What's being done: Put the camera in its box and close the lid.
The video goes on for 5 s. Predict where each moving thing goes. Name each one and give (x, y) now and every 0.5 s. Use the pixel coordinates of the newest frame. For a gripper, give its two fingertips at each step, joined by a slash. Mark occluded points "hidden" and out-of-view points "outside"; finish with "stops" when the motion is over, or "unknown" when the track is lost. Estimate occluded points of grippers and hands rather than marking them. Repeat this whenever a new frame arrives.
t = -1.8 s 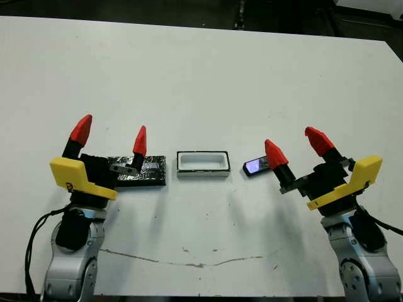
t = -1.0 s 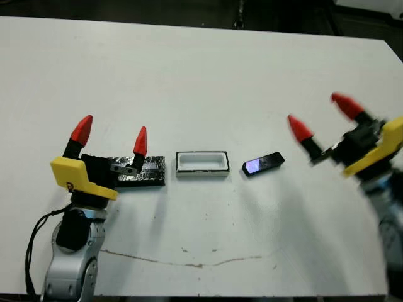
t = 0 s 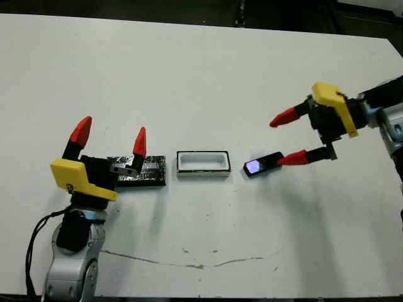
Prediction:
small black camera: (264, 164) (264, 164) (264, 164) (264, 164) (265, 167) (264, 167) (258, 142) (229, 142) (201, 148) (199, 152) (201, 158)
right gripper: (277, 162)/(270, 125) (271, 168)/(264, 134) (266, 174)/(259, 143) (265, 181)/(258, 152) (261, 177)/(258, 160) (258, 175)/(256, 161) (250, 149)/(252, 134) (222, 149)/(222, 134) (195, 156)/(193, 141) (193, 160)/(192, 145) (195, 165)/(193, 150)

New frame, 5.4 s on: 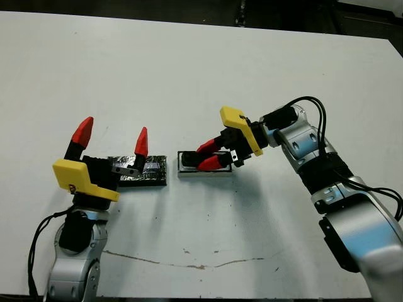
left gripper: (92, 117)/(145, 127) (93, 117)/(145, 127) (93, 118)/(146, 128) (95, 118)/(147, 128) (91, 113)/(145, 127) (93, 75)/(133, 119) (121, 93)/(131, 142) (144, 113)/(138, 164) (149, 129)/(141, 178) (148, 139)/(139, 185) (144, 147)/(133, 190)
right gripper: (198, 167)/(196, 152) (200, 167)/(199, 152) (205, 167)/(203, 143) (212, 165)/(210, 127) (254, 116)/(277, 86) (285, 140)/(304, 131) (295, 140)/(301, 138) stops

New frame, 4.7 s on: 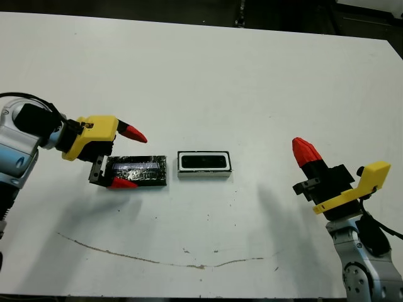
glossy black box lid: (135, 171) (135, 171) (135, 171) (136, 169) (141, 161) (147, 152) (156, 148) (172, 151) (188, 154) (195, 156) (201, 158)
left gripper: (147, 142)/(137, 186) (142, 150)/(131, 192) (136, 155)/(127, 195) (138, 153)/(133, 189) (140, 146)/(140, 178) (142, 138)/(147, 167) (149, 135)/(158, 161) (166, 139)/(173, 165) (182, 143)/(188, 168) (189, 145)/(195, 170) (196, 146)/(202, 172)

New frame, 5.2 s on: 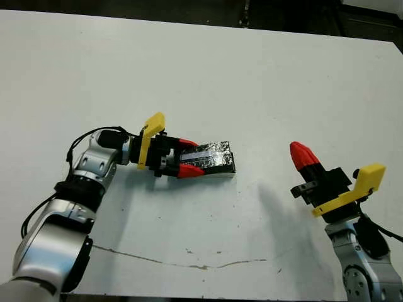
left gripper: (200, 147)/(205, 172) (208, 148)/(213, 174) (210, 149)/(215, 177) (215, 148)/(217, 186) (189, 145)/(192, 181) (162, 141)/(167, 176) (135, 137)/(142, 172) (137, 91)/(162, 114) (193, 104)/(208, 112) (207, 135)/(210, 137) (208, 138)/(212, 140)

